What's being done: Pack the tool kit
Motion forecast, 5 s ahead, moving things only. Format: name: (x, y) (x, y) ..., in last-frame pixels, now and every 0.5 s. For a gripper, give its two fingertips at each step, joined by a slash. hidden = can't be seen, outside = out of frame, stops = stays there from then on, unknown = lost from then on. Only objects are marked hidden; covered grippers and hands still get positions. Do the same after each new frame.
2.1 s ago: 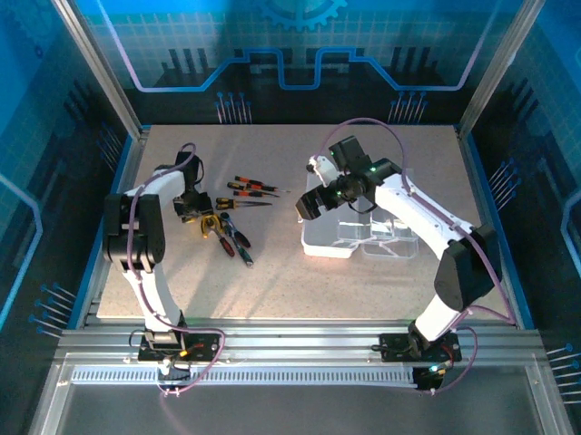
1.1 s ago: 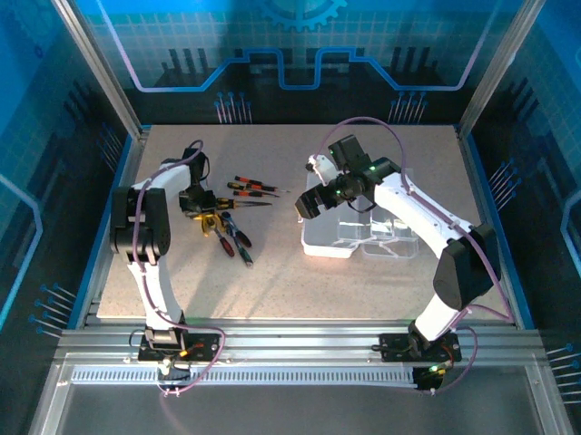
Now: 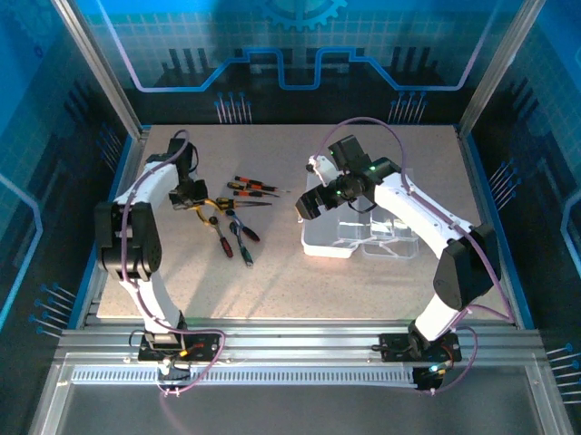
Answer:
yellow-handled pliers: (204, 208) (229, 199) (268, 196) (269, 195) (273, 196) (289, 200) (304, 205) (317, 209) (321, 211) (324, 214) (325, 215)
robot's left gripper: (196, 206)/(198, 206) (225, 191)/(226, 191) (264, 192)/(265, 192) (265, 191)/(266, 191) (261, 190)/(266, 190) (216, 181)/(246, 175) (201, 206)/(233, 201) (201, 208)/(233, 203) (202, 209)/(233, 205) (203, 213)/(234, 208) (199, 222)/(226, 217)
robot's right gripper: (301, 210)/(324, 196) (289, 205)/(309, 193) (269, 201)/(283, 194) (275, 197)/(279, 195) (277, 196)/(279, 196) (312, 190)/(314, 190) (337, 207)/(338, 207) (324, 212)/(325, 212) (317, 215)/(323, 214) (303, 200)/(325, 195) (289, 202)/(316, 191)

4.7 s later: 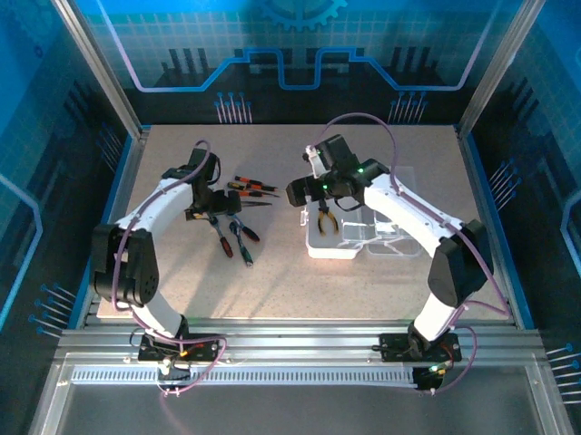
red-handled ratchet: (221, 237) (221, 237) (221, 237) (231, 231) (240, 224) (251, 217) (265, 211) (279, 204) (305, 202) (339, 203) (357, 204)
robot's left gripper: (203, 214)/(233, 209) (199, 227)/(221, 223) (205, 227)/(218, 225) (208, 226)/(216, 225) (215, 212)/(222, 210) (252, 199)/(258, 197) (259, 188)/(265, 187) (242, 191)/(269, 185) (207, 200)/(237, 193) (207, 205)/(237, 199) (207, 207)/(237, 201)
robot's right gripper: (293, 196)/(322, 187) (289, 205)/(316, 193) (290, 207)/(316, 195) (291, 210)/(317, 198) (289, 211)/(314, 199) (270, 211)/(292, 199) (261, 222)/(270, 217) (280, 216)/(281, 215) (339, 204)/(341, 204) (352, 211)/(354, 211) (362, 209)/(365, 210)

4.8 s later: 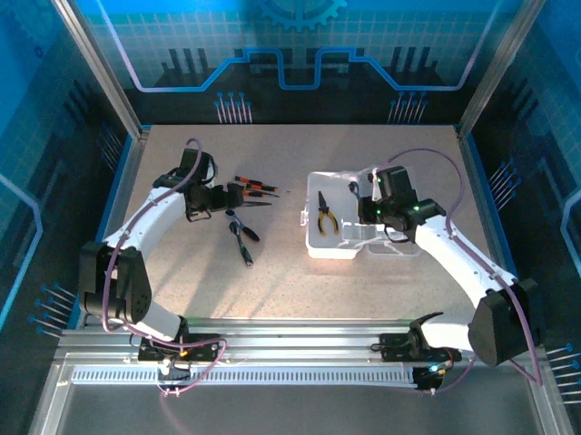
red-handled ratchet: (360, 203) (352, 207) (345, 210) stops
robot's left gripper: (207, 207)/(237, 201) (207, 209)/(237, 203) (209, 213)/(238, 206) (212, 215)/(241, 209) (210, 216)/(235, 210) (215, 210)/(229, 206) (217, 203)/(226, 200) (219, 200)/(222, 199) (219, 203)/(220, 203) (221, 206)/(221, 206) (218, 207)/(228, 204)
robot's right gripper: (362, 208)/(365, 208) (351, 213)/(354, 213) (337, 211)/(347, 212) (322, 198)/(352, 196) (309, 205)/(337, 197) (309, 206)/(337, 197) (307, 208)/(335, 199) (307, 209)/(334, 199) (306, 210)/(333, 200) (302, 213)/(328, 203) (301, 212)/(327, 202)

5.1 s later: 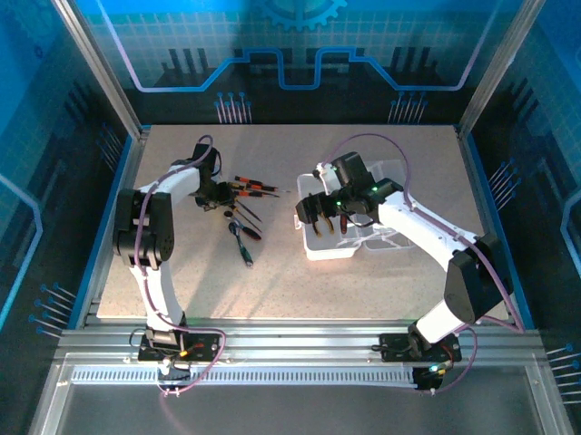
file with yellow and black handle: (241, 213) (240, 213) (236, 213) (235, 211) (246, 209) (262, 206) (279, 204) (289, 201) (308, 192) (352, 186) (380, 195)
robot's left gripper: (218, 207)/(229, 204) (225, 207)/(237, 204) (226, 206)/(233, 204) (231, 205)/(234, 204) (235, 203)/(237, 202) (249, 186)/(251, 186) (279, 183)/(281, 182) (281, 185)/(282, 184) (264, 184)/(289, 179) (222, 194)/(251, 188) (220, 206)/(249, 200)
robot's right gripper: (301, 212)/(327, 202) (300, 212)/(326, 203) (300, 213)/(326, 203) (299, 214)/(325, 204) (300, 215)/(325, 204) (292, 214)/(316, 203) (275, 211)/(287, 205) (285, 207)/(285, 206) (293, 200)/(293, 200) (358, 183)/(359, 183) (378, 197)/(379, 197)

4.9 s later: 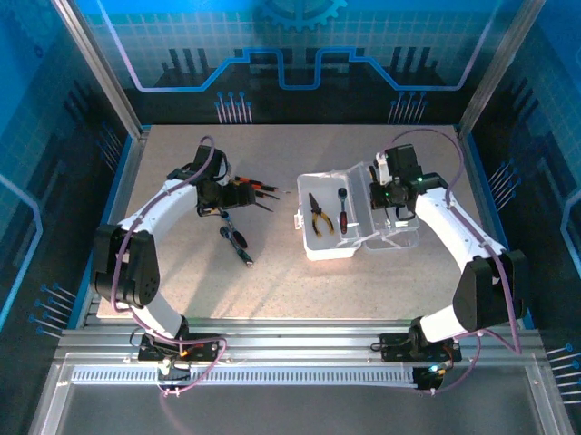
robot's left gripper: (220, 206)/(249, 200) (220, 206)/(249, 200) (221, 208)/(249, 202) (228, 198)/(255, 192) (253, 193)/(273, 190) (252, 197)/(269, 194) (247, 196)/(264, 195) (247, 197)/(260, 197) (241, 204)/(253, 203) (239, 200)/(255, 198) (242, 198)/(257, 197)
robot's right gripper: (378, 195)/(379, 195) (373, 201)/(373, 201) (368, 200)/(374, 199) (354, 190)/(384, 186) (346, 194)/(375, 187) (344, 195)/(373, 188) stops

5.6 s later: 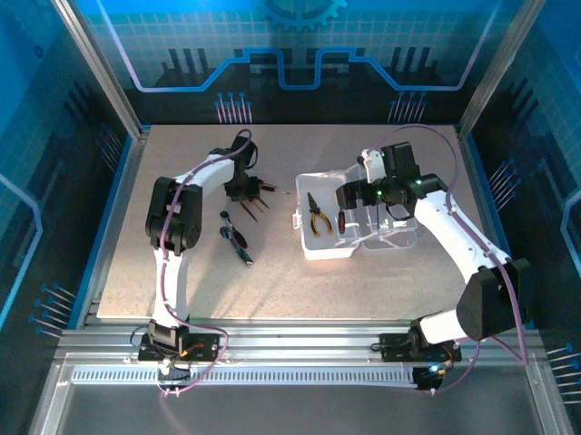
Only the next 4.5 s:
orange and black screwdriver: (248, 195) (246, 196) (245, 197) (242, 199) (245, 179) (281, 178) (317, 176) (310, 173) (329, 170) (378, 173)
robot's left gripper: (244, 200)/(253, 199) (243, 204)/(249, 203) (243, 205)/(246, 205) (240, 206)/(242, 206) (252, 186)/(253, 186) (303, 180)/(304, 180) (312, 180)/(313, 180) (310, 180)/(310, 180) (280, 174)/(304, 170) (220, 198)/(251, 195)
robot's right gripper: (340, 196)/(368, 189) (340, 196)/(368, 189) (339, 197)/(367, 189) (339, 196)/(367, 189) (336, 196)/(363, 189) (301, 202)/(325, 192) (303, 195)/(312, 191) (310, 192)/(310, 192) (321, 191)/(322, 191) (383, 189)/(384, 189)

